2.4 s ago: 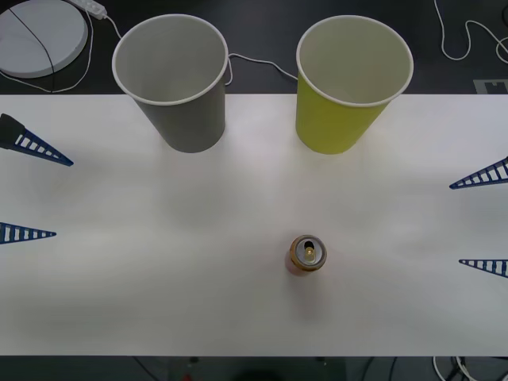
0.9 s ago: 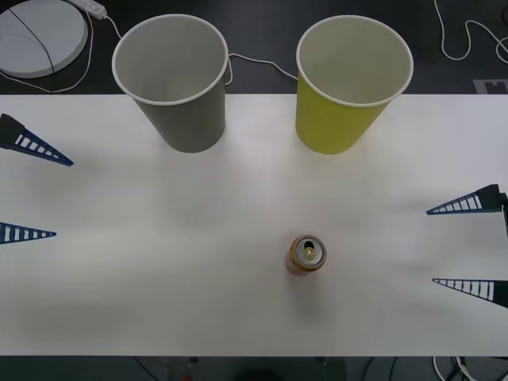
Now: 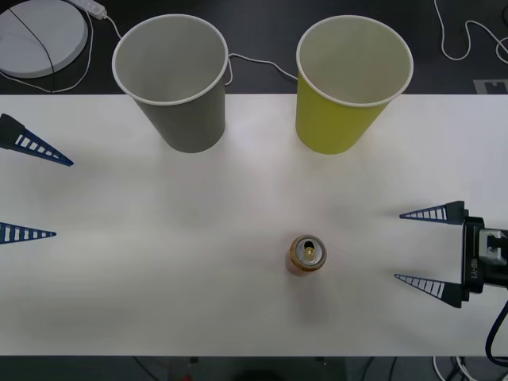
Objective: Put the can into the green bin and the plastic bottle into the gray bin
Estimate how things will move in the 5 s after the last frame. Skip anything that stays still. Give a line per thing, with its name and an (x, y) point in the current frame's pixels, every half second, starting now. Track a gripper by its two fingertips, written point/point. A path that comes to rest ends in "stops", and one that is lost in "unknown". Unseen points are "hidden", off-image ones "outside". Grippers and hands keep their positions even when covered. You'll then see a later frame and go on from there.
red and yellow Coca-Cola can: (306, 255) (306, 255) (306, 255) (306, 255) (306, 255) (306, 255) (306, 255) (307, 255) (320, 250) (350, 238) (379, 226)
robot's right gripper: (395, 276)/(399, 221) (373, 281)/(377, 227) (343, 281)/(350, 229) (320, 285)/(328, 233) (305, 288)/(313, 236) (290, 285)/(300, 234) (290, 279)/(298, 239) (291, 264)/(293, 252) (302, 262)/(303, 250) (332, 251)/(334, 239) (361, 235)/(364, 224)

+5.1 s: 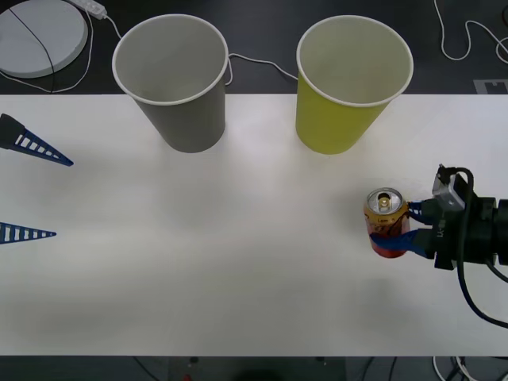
red and yellow Coca-Cola can: (387, 223) (436, 213) (466, 179) (469, 126) (458, 73) (424, 58) (389, 44) (361, 33) hidden hidden (329, 112)
robot's right gripper: (371, 230)/(375, 219) (418, 222)/(422, 212) (448, 192)/(453, 183) (457, 133)/(463, 124) (438, 85)/(444, 77) (404, 61)/(410, 54) (364, 54)/(371, 46) (347, 46)/(354, 38) (345, 55)/(373, 20) (394, 32)/outside (450, 54)/(460, 3)

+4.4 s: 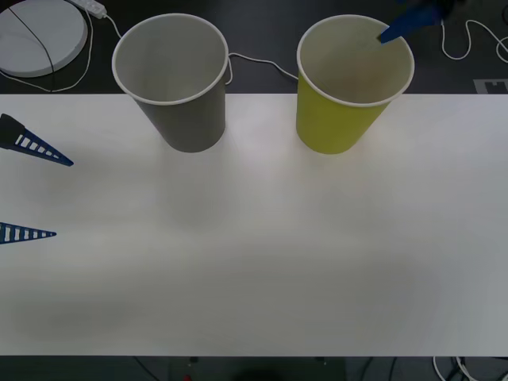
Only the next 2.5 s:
robot's right gripper: (382, 38)/outside (439, 46)/outside (483, 102)/(489, 38) (492, 172)/(487, 102) (487, 215)/(481, 144) (463, 234)/(460, 166)

